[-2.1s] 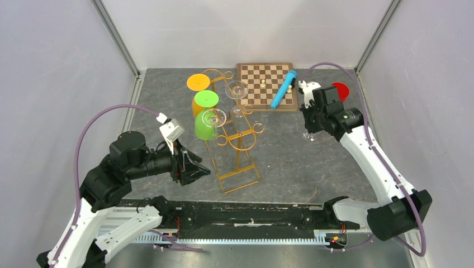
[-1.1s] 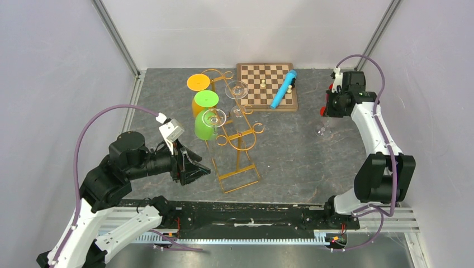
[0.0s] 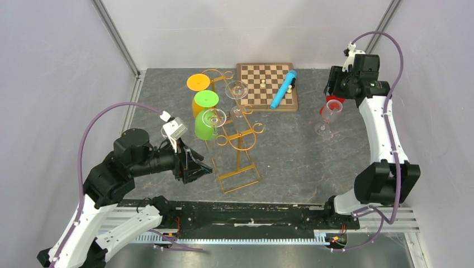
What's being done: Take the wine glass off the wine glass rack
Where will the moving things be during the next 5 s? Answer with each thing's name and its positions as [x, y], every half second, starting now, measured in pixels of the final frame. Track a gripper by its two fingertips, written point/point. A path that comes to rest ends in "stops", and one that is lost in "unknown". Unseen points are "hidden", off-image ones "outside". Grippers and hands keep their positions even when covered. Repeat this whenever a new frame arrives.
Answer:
clear wine glass: [236, 100] [236, 100] [236, 100] [236, 100] [235, 100] [234, 99] [233, 97] [233, 94] [236, 91] [242, 89] [252, 93]
robot's left gripper: [205, 158]/[212, 168] [201, 155]/[209, 165] [196, 152]/[206, 161] [190, 147]/[201, 155] [189, 146]/[201, 153] stops
robot's right gripper: [326, 91]/[339, 92] [293, 72]/[306, 71] [258, 76]/[266, 73] [248, 82]/[255, 80] [243, 88]/[248, 86] [242, 88]/[244, 88] [241, 85]/[242, 85] [241, 85]/[242, 85] [243, 84]/[244, 84] [250, 80]/[251, 80] [261, 82]/[262, 82]

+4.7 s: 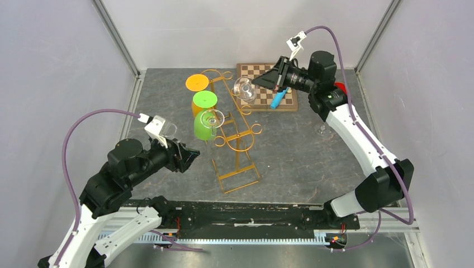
clear wine glass: [245, 90] [259, 96] [271, 116] [275, 136] [273, 153] [263, 171] [248, 187] [233, 190] [219, 185] [206, 182] [195, 176]
robot's left gripper: [187, 145]/[199, 151] [190, 147]/[202, 153] [194, 151]/[205, 157] [196, 156]/[205, 160] [195, 159]/[203, 161] [195, 159]/[202, 161] [194, 158]/[201, 158] [192, 163]/[199, 162] [189, 176]/[192, 169] [200, 179]/[201, 170] [204, 178]/[204, 171]
robot's right gripper: [254, 80]/[254, 80] [269, 87]/[270, 87] [281, 106]/[281, 106] [288, 128]/[288, 128] [283, 146]/[283, 146] [270, 156]/[270, 156] [249, 181]/[249, 181] [235, 180]/[235, 179] [224, 177]/[224, 177] [211, 179]/[211, 179] [202, 181]/[202, 180]

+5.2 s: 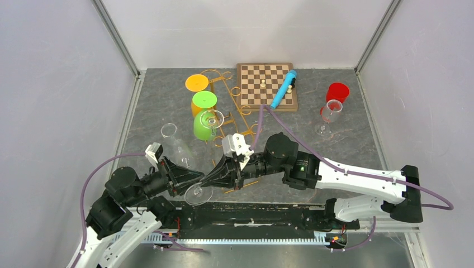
clear wine glass: [190, 172] [189, 164] [188, 169] [194, 171] [199, 174] [211, 176] [224, 178] [230, 180] stops
robot's left gripper: [204, 176]/[204, 173] [205, 174]/[205, 174] [202, 180]/[202, 179] [201, 188]/[201, 188] [204, 195]/[204, 196] [212, 195]/[212, 196] [222, 198]/[222, 198] [225, 196]/[225, 197] stops
robot's right gripper: [200, 182]/[200, 181] [202, 189]/[202, 189] [213, 194]/[210, 171] [234, 187]/[234, 161] [248, 185]/[250, 159] [260, 184]/[262, 155] [258, 159]/[265, 133] [274, 169]/[278, 143] [270, 180]/[269, 154] [270, 178]/[267, 157] [267, 177]/[264, 159]

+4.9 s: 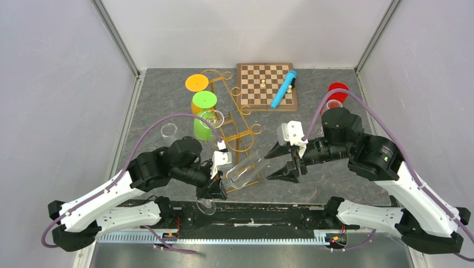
clear wine glass: [233, 181] [232, 183] [234, 183] [245, 176] [269, 156] [294, 132] [306, 120] [310, 119] stops
robot's left gripper: [227, 196]/[227, 197] [226, 197]/[226, 197] [225, 195]/[225, 196] [226, 176]/[230, 193] [221, 170]/[226, 187] [217, 166]/[224, 182] [216, 164]/[223, 180] stops
robot's right gripper: [267, 176]/[265, 157] [262, 175]/[260, 166] [259, 173]/[259, 172] [262, 172]/[262, 171] [279, 152]/[280, 151] [300, 121]/[301, 121] [314, 111]/[314, 111] stops

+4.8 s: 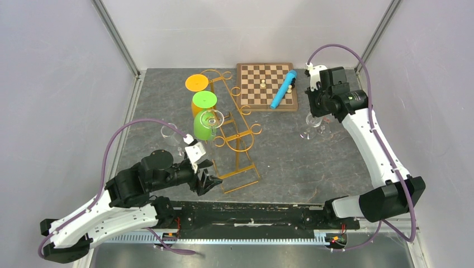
robot's left gripper: [214, 164]/[222, 179] [213, 163]/[222, 178] [214, 163]/[222, 178] [214, 163]/[223, 177] [212, 161]/[222, 175] [207, 158]/[217, 171] [194, 150]/[206, 162] [191, 148]/[204, 159] stops
robot's right gripper: [314, 111]/[314, 110] [309, 110]/[314, 109] [310, 103]/[318, 101] [311, 88]/[323, 86] [300, 89]/[315, 85] [280, 124]/[291, 113] [267, 155]/[273, 139] [250, 163]/[252, 145] [239, 163]/[239, 147] [230, 159]/[230, 147] [228, 151]/[228, 150]

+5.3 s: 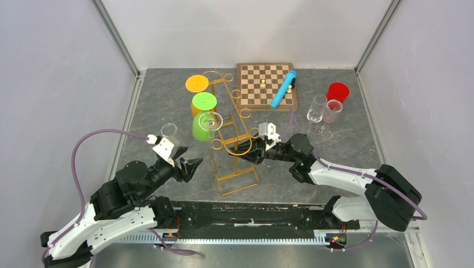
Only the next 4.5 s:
gold wire glass rack: [231, 134] [242, 131] [248, 130] [253, 130] [256, 130] stops
orange plastic wine glass: [199, 97] [218, 93] [230, 91] [238, 90] stops
green plastic wine glass: [204, 117] [220, 114] [229, 111] [236, 110] [238, 110] stops
clear wine glass: [211, 131] [222, 128] [230, 125] [236, 125] [239, 125] stops
robot's left gripper: [189, 148]/[202, 157] [188, 147]/[202, 157] [188, 147]/[201, 157] [192, 147]/[206, 156] [195, 141]/[209, 148] [201, 132]/[216, 139] [210, 117]/[226, 122] [215, 101]/[229, 100] [228, 110]/[238, 106] [233, 115]/[239, 112]
robot's right gripper: [229, 150]/[229, 149] [237, 149]/[237, 148] [242, 147]/[243, 146] [247, 149]/[247, 148] [250, 157]/[253, 150] [259, 158]/[268, 143] [266, 162]/[280, 143] [270, 161]/[287, 144] [272, 161]/[288, 144] [273, 159]/[290, 143]

